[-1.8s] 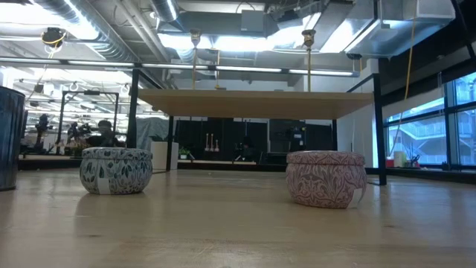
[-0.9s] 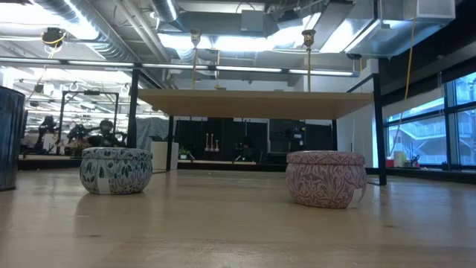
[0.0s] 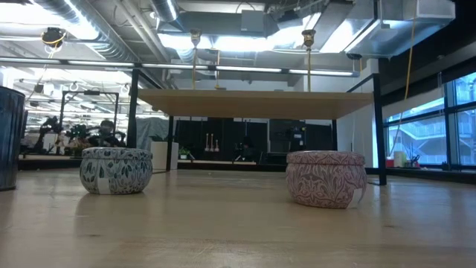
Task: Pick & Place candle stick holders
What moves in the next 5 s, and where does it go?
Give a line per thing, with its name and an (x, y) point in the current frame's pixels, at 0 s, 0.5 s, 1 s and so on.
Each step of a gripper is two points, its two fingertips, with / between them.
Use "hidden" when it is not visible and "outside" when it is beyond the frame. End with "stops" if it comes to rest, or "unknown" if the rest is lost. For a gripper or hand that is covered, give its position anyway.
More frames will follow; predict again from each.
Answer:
robot's right gripper: outside outside/(452, 53) (459, 81)/(458, 85) outside outside/(457, 76) outside outside outside outside outside outside

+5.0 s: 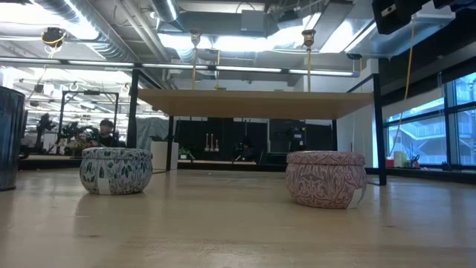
robot's left gripper: outside outside (119, 22)/outside (115, 49)/(101, 30) (111, 81)/(94, 71) (118, 127)/(108, 128) (111, 131)/(100, 130) (117, 132)/(105, 133) (118, 152)/(103, 160) (134, 178)/(120, 192) (141, 174)/(129, 186)

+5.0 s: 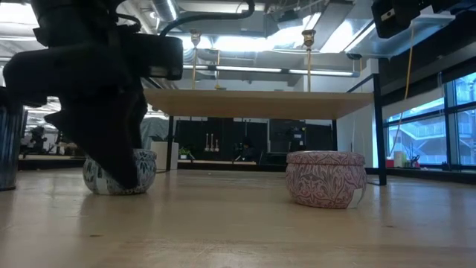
green and white leaf-patterned candle tin: (120, 172) (120, 172) (116, 172) (114, 164) (170, 81) (196, 51) (191, 51) (188, 67) (188, 71) (187, 76) (184, 81)
robot's left gripper: (141, 174)/(129, 186) (142, 172)/(132, 185) (132, 179)/(119, 190) (129, 175)/(117, 182) (180, 100)/(176, 92) (198, 68)/(207, 59) (189, 68)/(203, 60) (185, 81)/(200, 75) (186, 84)/(200, 78) (183, 94)/(198, 91) (179, 96)/(195, 93)

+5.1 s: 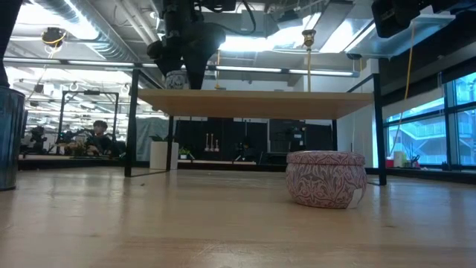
robot's left gripper: (178, 96)/(196, 93) (178, 95)/(196, 94) (177, 90)/(195, 88) (179, 67)/(197, 59) (224, 1)/outside outside outside outside outside stops
robot's right gripper: outside outside outside outside outside outside outside outside (385, 6)/(347, 40) (365, 92)/(326, 113) (352, 142)/(318, 148)

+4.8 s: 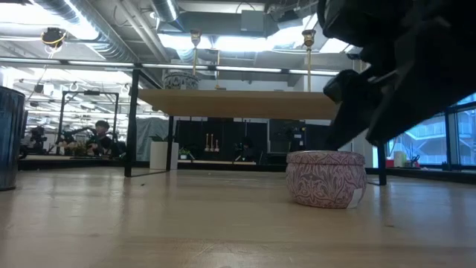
pink patterned candle tin: (326, 179) (326, 179) (325, 179) (324, 179) (324, 179) (326, 166) (330, 105) (339, 40) (332, 32) (326, 51) (328, 70)
robot's right gripper: (369, 141)/(328, 148) (341, 143)/(311, 149) (332, 160)/(306, 163) (325, 174)/(303, 173) (322, 186)/(304, 183) (322, 186)/(308, 184) (331, 117)/(316, 124) (344, 49)/(331, 54) (330, 31)/(330, 43) (323, 59)/(324, 68) (323, 73)/(328, 79)

